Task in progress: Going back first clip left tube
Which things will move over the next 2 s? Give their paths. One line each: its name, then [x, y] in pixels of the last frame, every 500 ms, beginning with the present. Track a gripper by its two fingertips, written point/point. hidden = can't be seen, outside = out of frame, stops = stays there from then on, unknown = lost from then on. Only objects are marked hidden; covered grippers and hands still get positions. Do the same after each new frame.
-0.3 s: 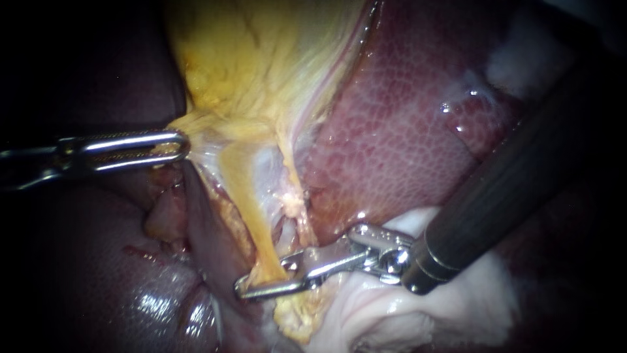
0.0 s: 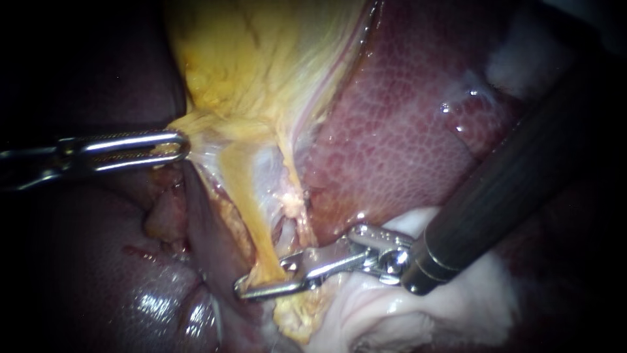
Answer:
right gripper: [241, 295]/[237, 283] [256, 290]/[246, 257] [291, 281]/[277, 235] [346, 264]/[332, 216] [370, 251]/[356, 199]

